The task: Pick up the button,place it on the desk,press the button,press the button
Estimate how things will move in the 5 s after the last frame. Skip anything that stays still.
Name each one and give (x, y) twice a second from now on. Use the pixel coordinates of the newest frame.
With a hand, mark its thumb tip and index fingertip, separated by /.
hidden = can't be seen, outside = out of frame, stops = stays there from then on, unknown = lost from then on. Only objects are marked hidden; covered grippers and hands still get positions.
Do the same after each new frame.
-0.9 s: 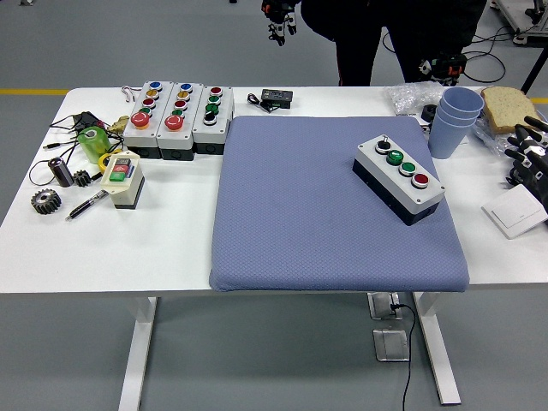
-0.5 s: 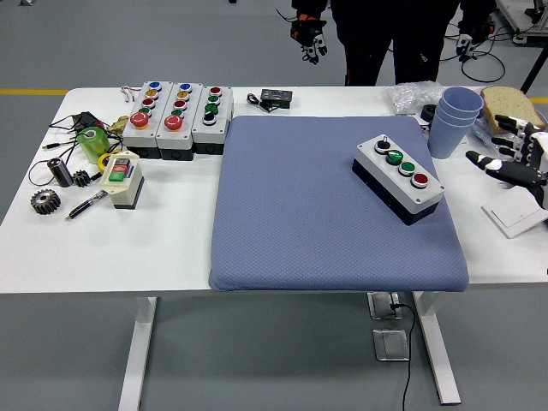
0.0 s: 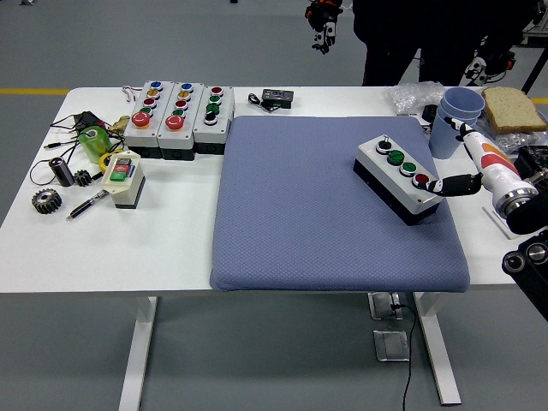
grey four-button control box: (399, 179) (399, 179) (399, 179) (399, 180) (401, 161) (354, 157) (311, 205) (330, 209) (339, 212) (337, 216) (334, 214)
five-fingered robot hand: (417, 185)/(445, 119) (390, 191)/(409, 127) (394, 197)/(408, 140) (401, 211)/(416, 156) (410, 194)/(424, 136) (371, 189)/(373, 127) (337, 228)/(317, 170) (355, 235)/(341, 178) (361, 239)/(349, 182) (360, 244)/(344, 187) (356, 221)/(341, 153)

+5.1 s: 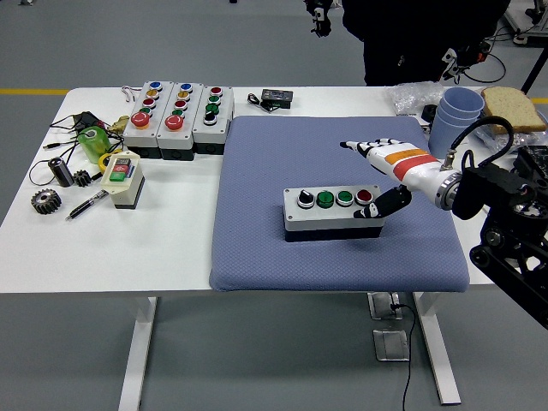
five-fingered robot hand: (355, 215)/(341, 144) (365, 196)/(359, 151) (359, 220)/(366, 187) (357, 227)/(366, 195) (351, 221)/(360, 188) (337, 229)/(346, 196) (337, 229)/(346, 197) (348, 175)/(360, 142) (355, 192)/(356, 163) (350, 202)/(349, 176) (350, 204)/(346, 178)

